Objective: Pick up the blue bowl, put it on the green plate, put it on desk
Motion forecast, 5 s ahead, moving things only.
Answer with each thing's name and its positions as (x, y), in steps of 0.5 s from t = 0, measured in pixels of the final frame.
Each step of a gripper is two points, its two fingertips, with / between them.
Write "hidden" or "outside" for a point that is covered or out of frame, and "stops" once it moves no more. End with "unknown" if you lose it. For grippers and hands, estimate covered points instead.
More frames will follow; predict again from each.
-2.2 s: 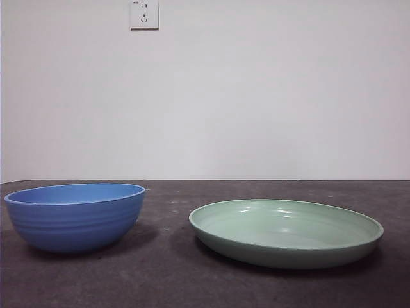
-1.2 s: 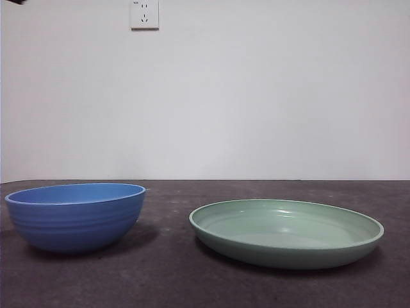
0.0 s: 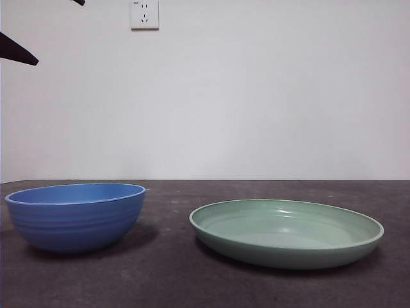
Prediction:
blue bowl: (76, 217) (76, 217) (76, 217) (76, 217) (74, 216) (73, 208) (91, 179) (164, 136) (241, 165) (275, 210) (277, 211)
left gripper: (37, 63)/(83, 4) (24, 77)/(76, 19) (0, 153)/(54, 126) (0, 208)/(63, 186) (9, 226)/(41, 213) (17, 218)/(28, 211) (39, 184)/(45, 181) (116, 134)/(121, 131) (189, 161)/(194, 158) (221, 204)/(229, 201) (190, 138)/(231, 121)
right gripper: outside outside outside outside outside outside outside (376, 7)/(380, 10) (390, 15)/(394, 18) (397, 8)/(401, 11) (397, 8)/(401, 11)

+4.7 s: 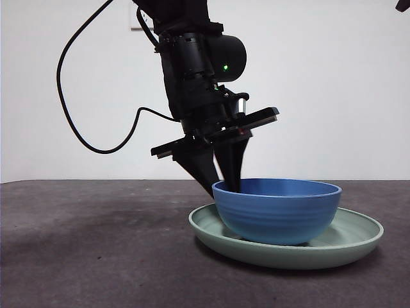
blue bowl: (277, 211) (277, 211) (277, 211) (277, 211) (277, 211) (277, 211) (276, 212) (260, 195) (211, 177) (183, 205) (187, 211)
green plate: (286, 234) (286, 234) (286, 234) (286, 234) (286, 234) (286, 234) (286, 234) (269, 218) (219, 199) (192, 228) (192, 234)
left gripper: (220, 205)/(236, 198) (176, 108)/(228, 87) (93, 56)/(151, 17) (53, 27)/(68, 15) (49, 21)/(54, 16) stops
right gripper: (397, 8)/(401, 11) (397, 8)/(401, 11) (396, 7)/(400, 10) (405, 54)/(408, 72) (375, 161)/(409, 183) (354, 206)/(395, 225) (351, 223)/(374, 230) (333, 215)/(343, 215) (286, 191)/(295, 191) (263, 215)/(273, 214) (261, 209)/(288, 217)

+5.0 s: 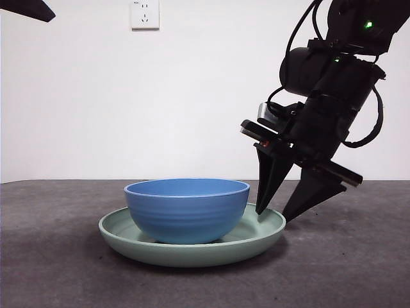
right gripper: (259, 213)/(284, 221) (313, 101)/(380, 120) (347, 42)/(357, 46) (374, 28)/(383, 32) (393, 48)/(406, 57) (392, 47)/(404, 55) (391, 46)/(402, 53) stops

